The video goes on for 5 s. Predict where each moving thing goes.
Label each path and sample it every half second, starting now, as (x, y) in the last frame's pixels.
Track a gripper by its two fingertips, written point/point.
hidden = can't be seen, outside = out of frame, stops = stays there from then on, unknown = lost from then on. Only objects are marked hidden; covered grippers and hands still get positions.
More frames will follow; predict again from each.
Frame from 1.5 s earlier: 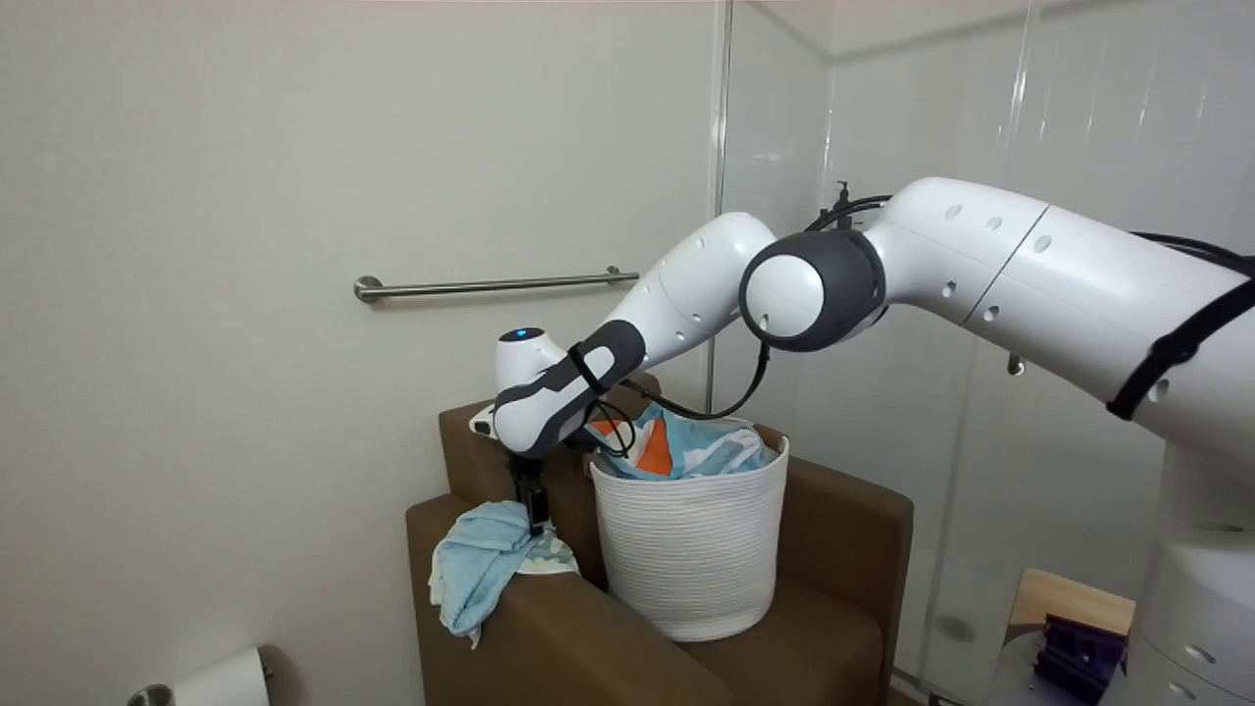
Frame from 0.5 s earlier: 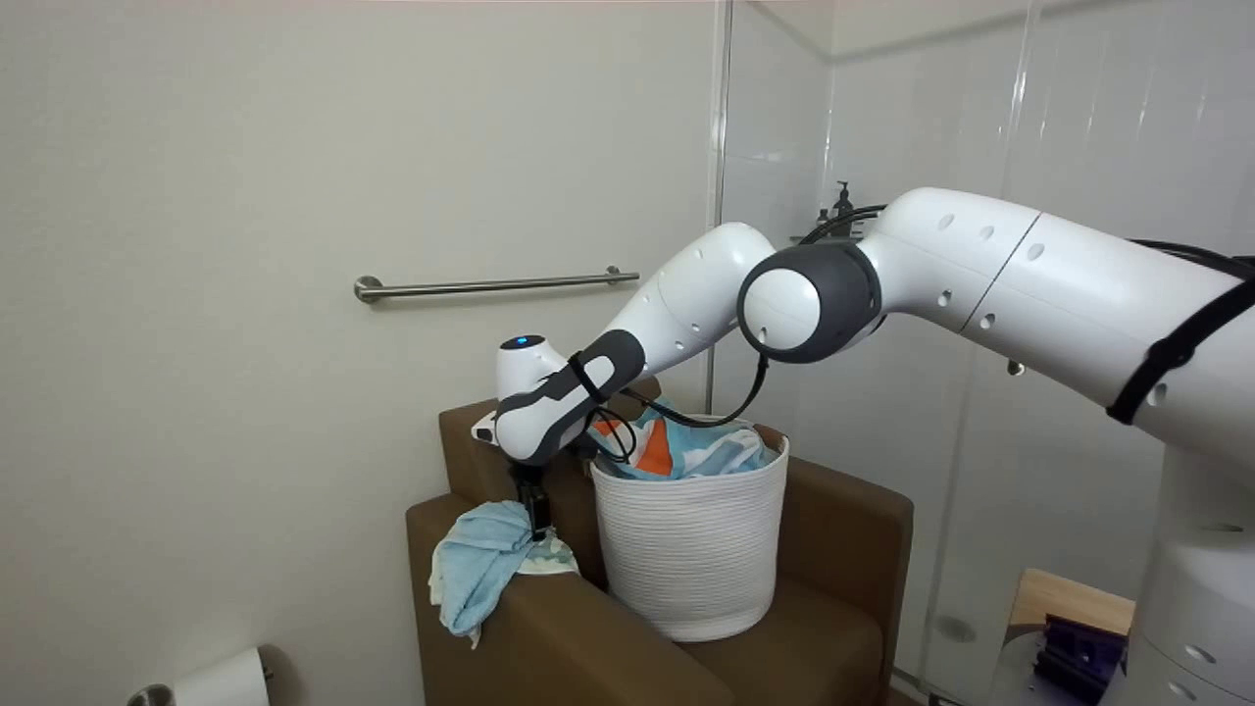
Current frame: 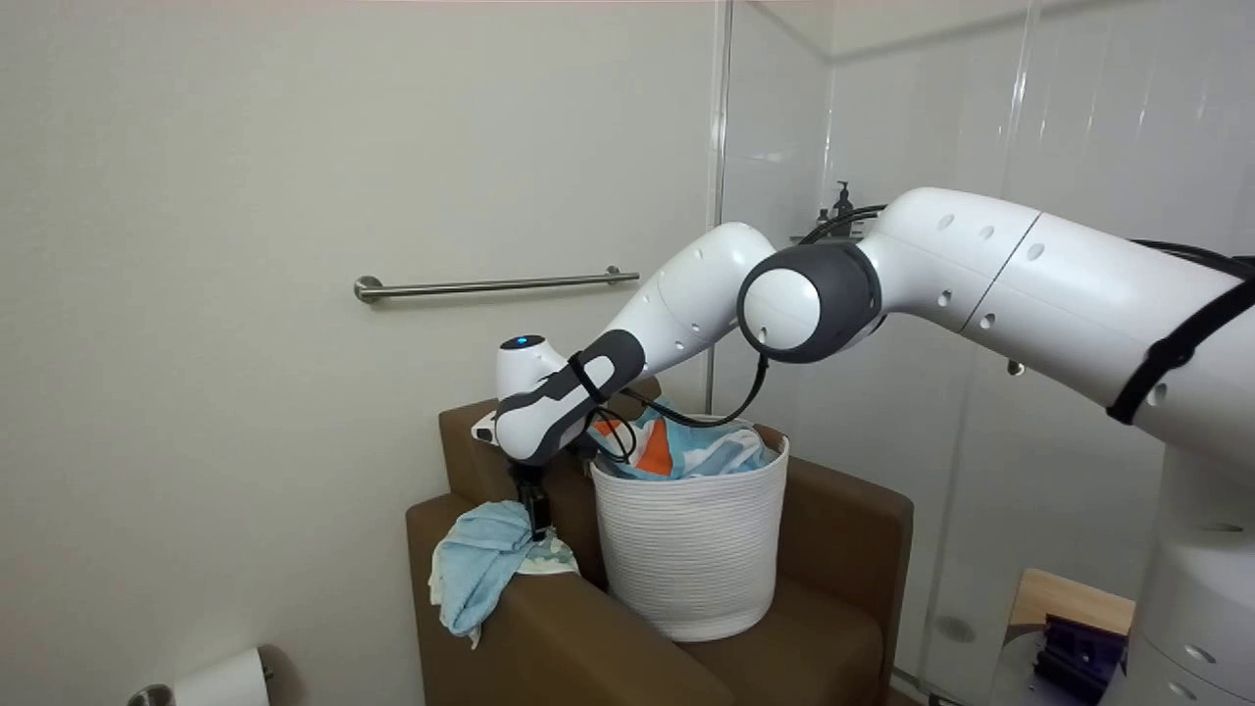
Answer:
gripper: (527, 507)/(539, 538) (527, 507)/(539, 538) (525, 508)/(537, 539) (515, 514)/(528, 545) (508, 516)/(521, 547) (502, 519)/(516, 551) (505, 523)/(517, 550) (508, 534)/(513, 545) stops

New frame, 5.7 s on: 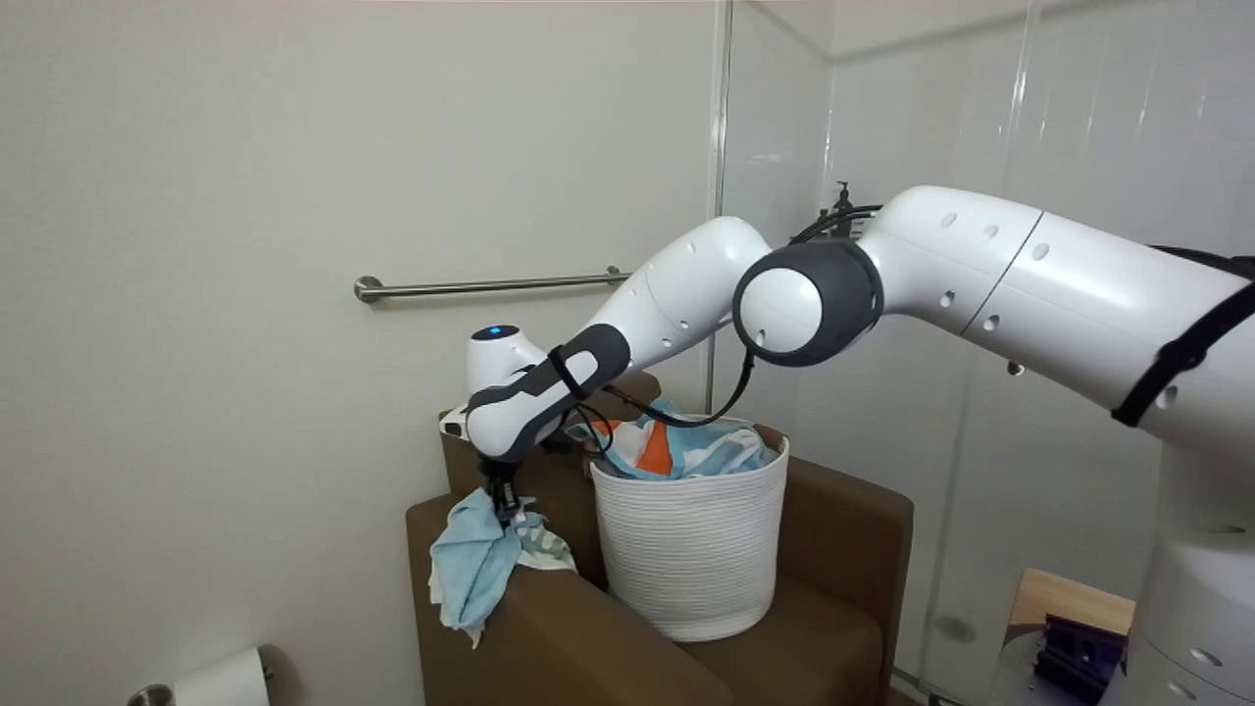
gripper: (503, 524)/(504, 526) (500, 518)/(501, 521) (500, 518)/(501, 521) (503, 512)/(508, 524) (498, 498)/(509, 525) (477, 502)/(493, 535) (477, 513)/(489, 538) (488, 518)/(493, 527) (492, 523)/(493, 525) (485, 501)/(485, 502) (475, 469)/(475, 470)

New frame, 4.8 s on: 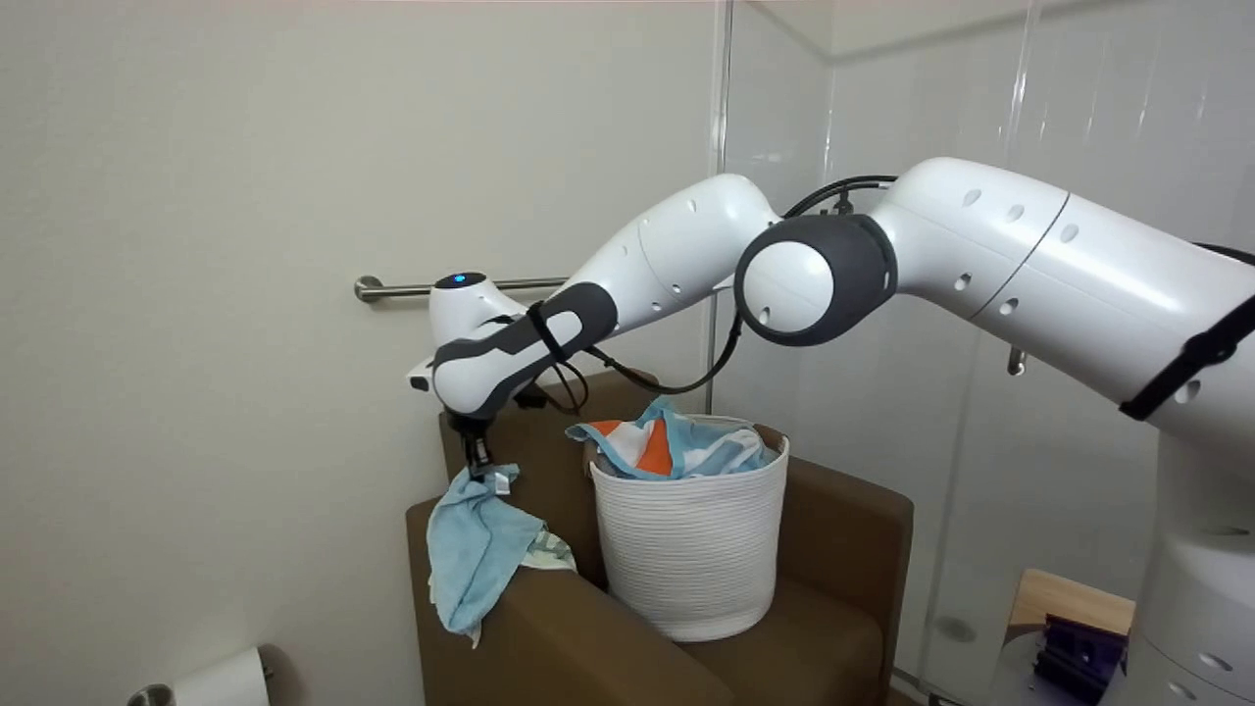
light blue towel: (477, 543) (465, 519) (465, 528) (465, 539) stops
gripper: (477, 479)/(478, 481) (470, 452)/(470, 454) (476, 436)/(476, 438) (488, 439)/(490, 448) (491, 447)/(491, 447) (492, 447)/(492, 447) (493, 445)/(494, 453) stops

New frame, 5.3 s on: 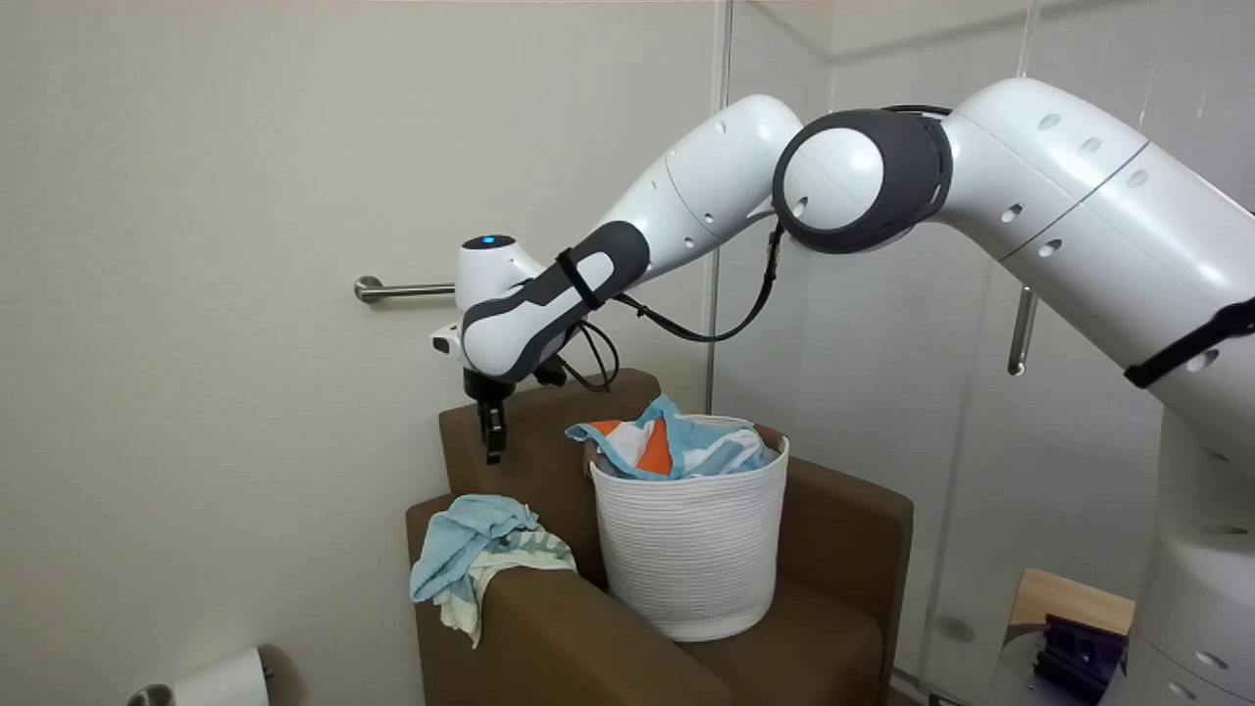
gripper: (489, 441)/(494, 461) (489, 442)/(493, 462) (480, 438)/(487, 472) (476, 443)/(482, 477) (473, 452)/(479, 486) (472, 464)/(477, 498) (475, 484)/(481, 518) (480, 495)/(486, 529) (484, 497)/(492, 530) (484, 498)/(493, 531) (490, 514)/(498, 541)

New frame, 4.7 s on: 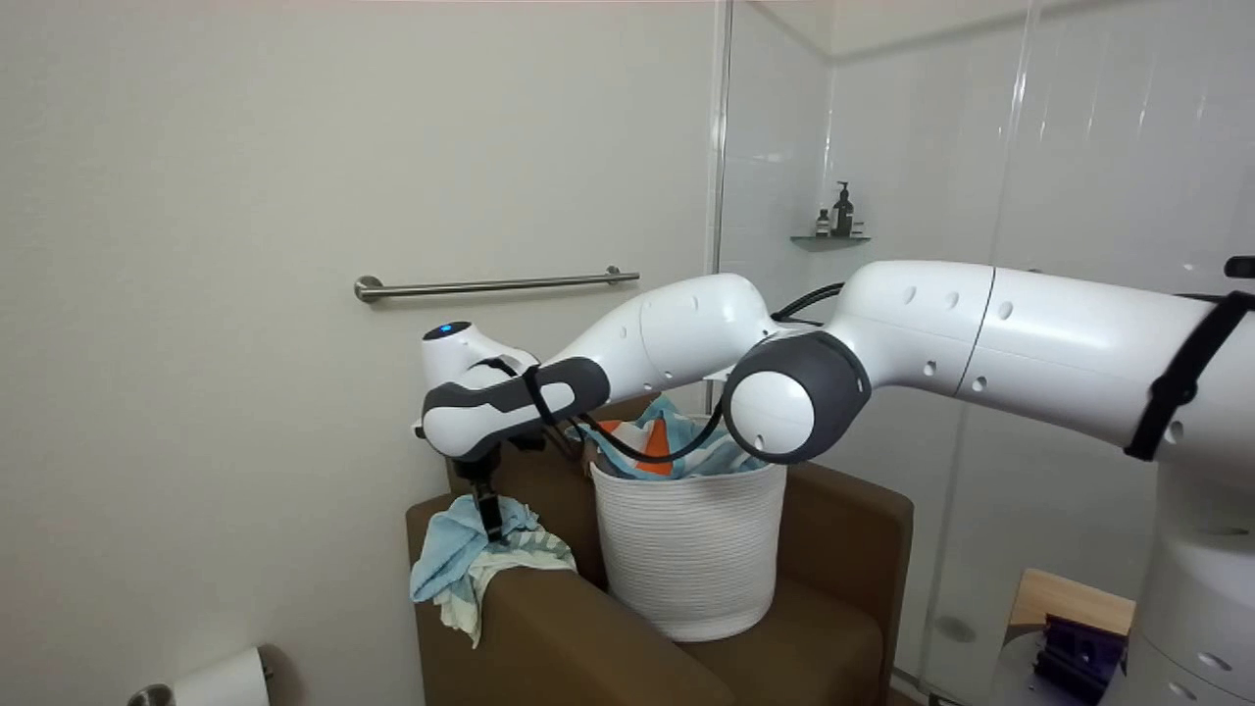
light blue towel: (465, 541) (465, 541) (465, 541) (464, 540) (458, 517) (441, 446) (451, 385) (486, 352) (513, 337) (526, 334) (535, 336)
gripper: (487, 504)/(496, 536) (491, 520)/(497, 540) (494, 525)/(495, 528) (489, 512)/(490, 514) (467, 450)/(467, 451) (453, 374)/(454, 376) (460, 309)/(460, 310) (497, 280)/(497, 281) (527, 271)/(527, 272) (535, 265)/(535, 266) (544, 265)/(544, 266)

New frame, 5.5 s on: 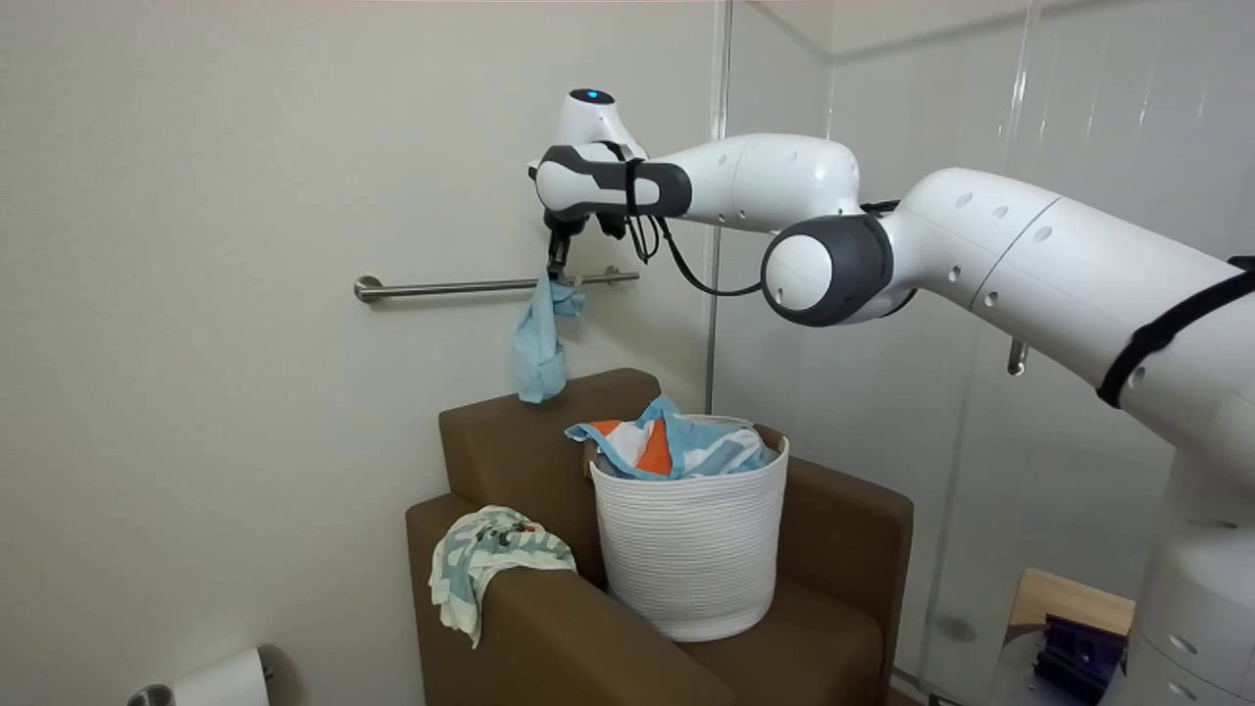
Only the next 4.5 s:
light blue towel: (543, 337) (538, 352) (532, 360) (530, 361) (529, 361) (529, 361) (529, 361) (531, 359) (540, 355) (545, 365)
gripper: (554, 276)/(553, 277) (551, 293)/(551, 294) (543, 300)/(543, 302) (538, 301)/(538, 302) (539, 301)/(539, 302) (539, 301)/(539, 302) (539, 301)/(539, 302) (539, 302)/(539, 303) (552, 293)/(552, 294) (560, 305)/(560, 306)

